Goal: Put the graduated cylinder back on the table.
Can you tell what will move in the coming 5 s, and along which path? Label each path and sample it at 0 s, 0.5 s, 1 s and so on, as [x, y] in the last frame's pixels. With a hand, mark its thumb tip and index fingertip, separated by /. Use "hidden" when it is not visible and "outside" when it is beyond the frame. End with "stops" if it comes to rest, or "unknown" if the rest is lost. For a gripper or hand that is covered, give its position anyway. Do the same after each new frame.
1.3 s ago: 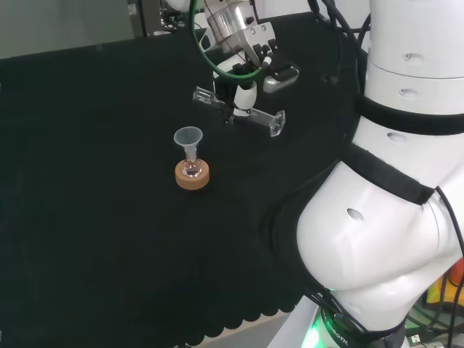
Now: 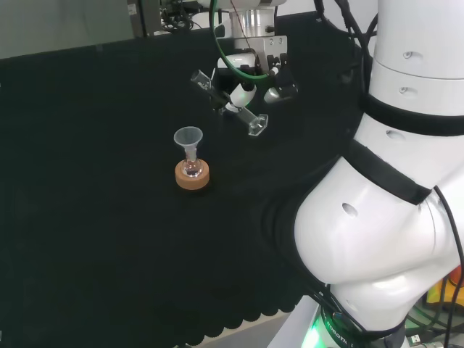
clear graduated cylinder: [229, 102] [226, 97] [223, 92] [220, 88] [218, 91] [214, 96] [210, 102] [209, 104] [209, 107] stops
robot hand: [217, 108]/[214, 95] [214, 104]/[211, 90] [212, 101]/[208, 86] [209, 97]/[205, 82] [206, 99]/[203, 84] [202, 104]/[201, 90] [199, 110]/[198, 96] [197, 111]/[196, 98] [198, 115]/[196, 101] stops

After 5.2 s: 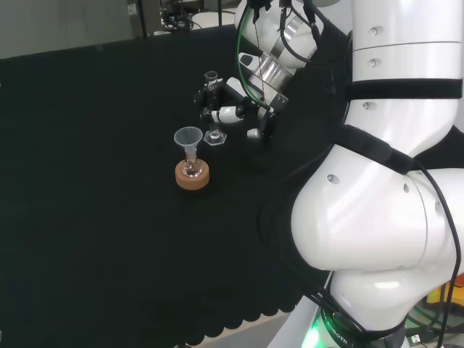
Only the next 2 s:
robot hand: [202, 115]/[196, 99] [199, 113]/[196, 84] [205, 100]/[205, 63] [222, 77]/[226, 32] [236, 64]/[240, 14]

